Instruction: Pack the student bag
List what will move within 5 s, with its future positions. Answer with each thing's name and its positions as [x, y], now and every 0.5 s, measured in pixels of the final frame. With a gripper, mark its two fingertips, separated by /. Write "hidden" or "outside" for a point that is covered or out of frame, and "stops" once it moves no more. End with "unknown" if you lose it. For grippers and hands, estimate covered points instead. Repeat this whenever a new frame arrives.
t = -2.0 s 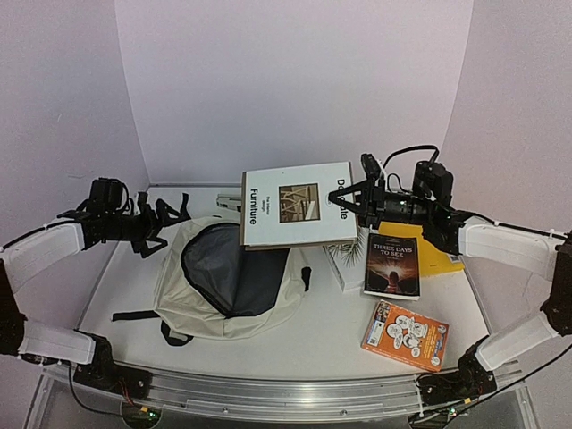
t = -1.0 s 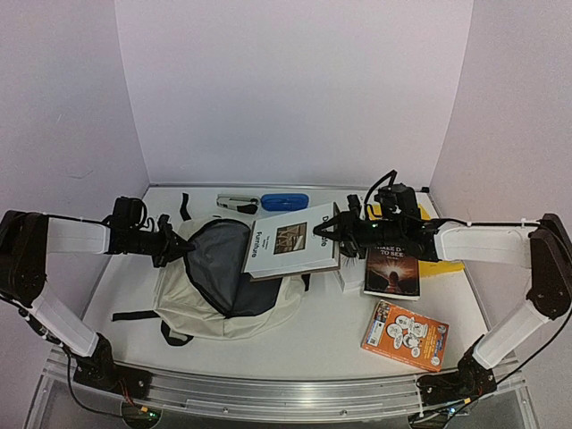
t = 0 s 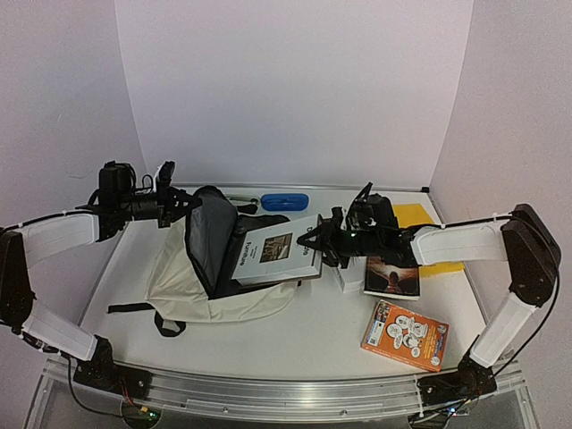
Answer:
white Decorate Furniture book: [279, 250] [257, 239] [230, 238] [217, 236] [215, 241] [224, 244] [224, 245] [222, 245] [216, 244] stops
cream backpack with grey lining: [221, 263] [219, 256] [213, 253] [223, 256] [228, 259] [230, 259] [230, 259] [230, 261] [229, 263] [230, 266] [230, 268]
robot's left gripper: [201, 202]/[201, 201] [209, 186]/[209, 186] [213, 182]/[213, 181] [238, 190]/[238, 189] [246, 192]/[246, 192] [234, 190]/[234, 189] [234, 192]/[234, 191] [234, 197]/[235, 196] [235, 201]/[235, 201] [197, 214]/[197, 213] [173, 257]/[177, 253]
robot's right gripper: [300, 241]/[306, 251] [276, 229]/[282, 239] [248, 230]/[254, 239] [237, 231]/[242, 240] [233, 230]/[243, 242] [252, 223]/[275, 235] [264, 236]/[280, 243] [260, 247]/[265, 248] [251, 240]/[254, 241] [250, 218]/[269, 223] [302, 211]/[332, 222]

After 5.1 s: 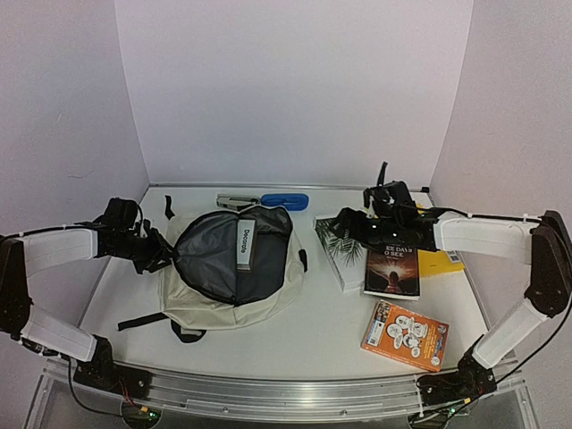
dark Three Days to See book: [392, 265] [392, 265] [392, 264] [392, 263] [395, 264] [392, 270] [391, 269] [396, 249] [359, 238] [301, 231] [266, 243]
yellow notebook: [414, 240] [414, 240] [416, 241] [420, 243] [425, 249] stops
robot's left gripper: [170, 261]/[177, 253] [153, 260]/[175, 238] [161, 238]/[179, 213] [165, 226]/[180, 201] [169, 225]/[183, 201] [171, 224]/[184, 200] [172, 224]/[184, 200] [176, 220]/[187, 196] [207, 202]/[220, 182] [216, 197]/[227, 185] [232, 219]/[237, 207]
robot's right gripper: [331, 227]/[360, 239] [393, 238]/[417, 258] [406, 265]/[422, 283] [407, 269]/[409, 273] [413, 267]/[415, 270] [404, 280]/[410, 291] [401, 281]/[405, 290] [409, 263]/[409, 265] [363, 197]/[364, 199] [307, 225]/[307, 226] [287, 252]/[287, 253]

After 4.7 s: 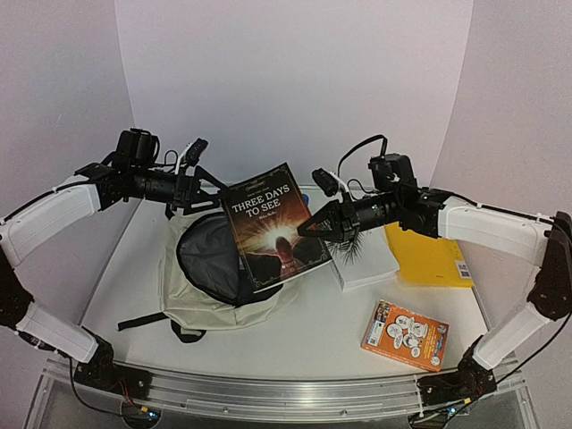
dark Three Days to See book: [275, 228] [261, 249] [254, 258] [256, 259] [257, 258] [254, 250] [245, 220] [245, 185] [246, 186] [262, 192] [287, 199]
robot's left gripper: [219, 203]/[230, 193] [244, 225]/[247, 214] [250, 235]/[251, 228] [250, 233]/[251, 227] [240, 232]/[242, 226] [239, 230]/[239, 229] [216, 197]/[217, 196] [215, 171]/[215, 169] [215, 174]/[215, 173] [206, 200]/[215, 186] [171, 255]/[190, 235]
robot's right gripper: [300, 232]/[300, 233] [282, 256]/[282, 257] [281, 258]/[281, 260] [283, 252]/[283, 253] [285, 249]/[286, 250] [285, 249]/[287, 252] [304, 204]/[317, 217] [291, 196]/[297, 209] [279, 185]/[278, 190] [280, 192]/[281, 194] [320, 195]/[321, 196]

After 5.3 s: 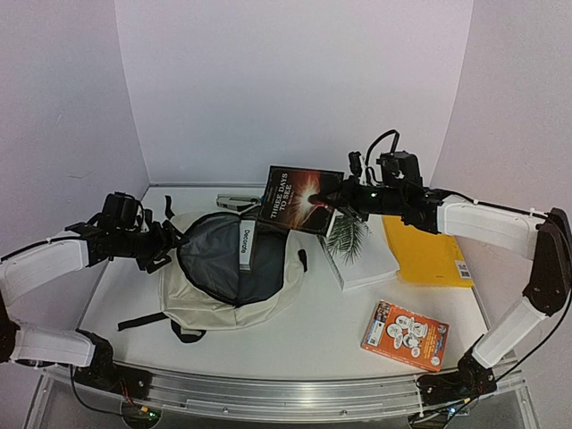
cream backpack with grey lining: [231, 269] [231, 269] [229, 265] [228, 262] [228, 261] [227, 260] [228, 260] [222, 262] [213, 264] stops
dark Three Days to See book: [300, 201] [298, 202] [290, 223] [270, 236] [252, 239] [235, 239] [238, 241] [226, 240] [208, 238] stops
robot's left gripper: [170, 258]/[187, 240] [187, 253]/[189, 252] [195, 222]/[195, 222] [201, 212]/[201, 211] [206, 207]/[207, 207] [208, 203]/[208, 203] [208, 204]/[208, 204] [208, 209]/[209, 208] [213, 215]/[214, 215] [220, 220]/[220, 219] [192, 219]/[192, 218]
robot's right gripper: [321, 197]/[323, 198] [319, 198]/[321, 199] [309, 217]/[311, 218] [291, 233]/[293, 234] [269, 234]/[270, 235] [254, 236]/[262, 242] [263, 242]/[277, 248] [252, 231]/[258, 234] [236, 238]/[242, 241] [226, 239]/[233, 241] [225, 230]/[248, 232]

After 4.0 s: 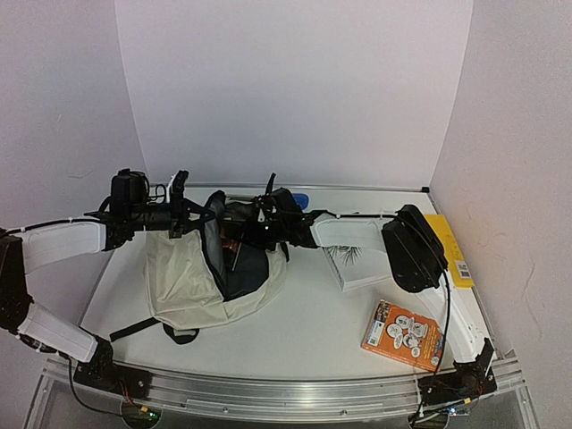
white palm leaf book: [355, 249] [355, 249] [355, 249] [355, 249] [355, 249] [354, 249] [351, 247] [351, 246] [349, 241] [350, 231] [354, 221]
robot's left gripper: [214, 215]/[214, 215] [220, 220]/[220, 220] [190, 219]/[190, 219] [165, 258]/[166, 257] [148, 266]/[165, 246] [138, 250]/[159, 227] [140, 250]/[160, 226] [141, 250]/[161, 227] [140, 250]/[160, 226] [134, 222]/[155, 198] [164, 207]/[180, 185]
robot's right gripper: [235, 238]/[240, 241] [226, 239]/[233, 240] [226, 227]/[248, 229] [270, 201]/[298, 208] [358, 239]/[379, 257] [372, 255]/[381, 273] [375, 267]/[382, 284] [375, 261]/[379, 272] [372, 266]/[372, 266] [381, 233]/[381, 233] [375, 205]/[375, 205]

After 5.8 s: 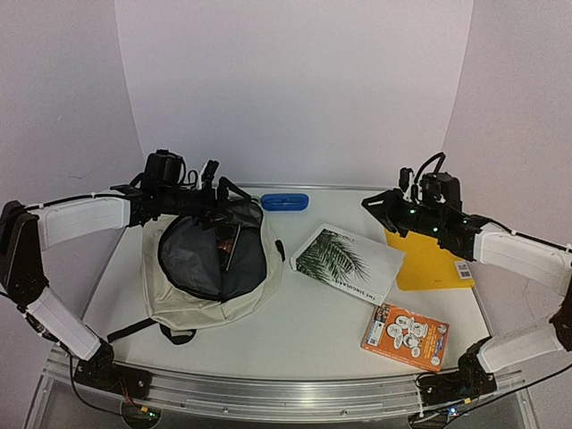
white palm leaf book: [348, 265] [347, 265] [347, 265] [346, 260] [345, 254] [341, 228] [330, 206] [299, 200] [279, 199] [276, 203] [274, 205]
robot's left gripper: [232, 216]/[249, 199] [240, 224]/[258, 208] [242, 229]/[260, 213] [241, 229]/[260, 212] [230, 230]/[250, 210] [208, 219]/[226, 198] [182, 218]/[199, 196] [223, 215]/[231, 198] [234, 206]/[234, 191] [238, 199]/[236, 192] [238, 206]/[237, 193]
robot's right gripper: [365, 203]/[370, 208] [390, 254]/[411, 277] [380, 266]/[394, 292] [381, 269]/[386, 282] [387, 250]/[388, 258] [394, 215]/[395, 221] [375, 202]/[377, 208] [349, 190]/[350, 195] [336, 188]/[336, 194] [325, 189]/[323, 204] [313, 197]/[313, 205]

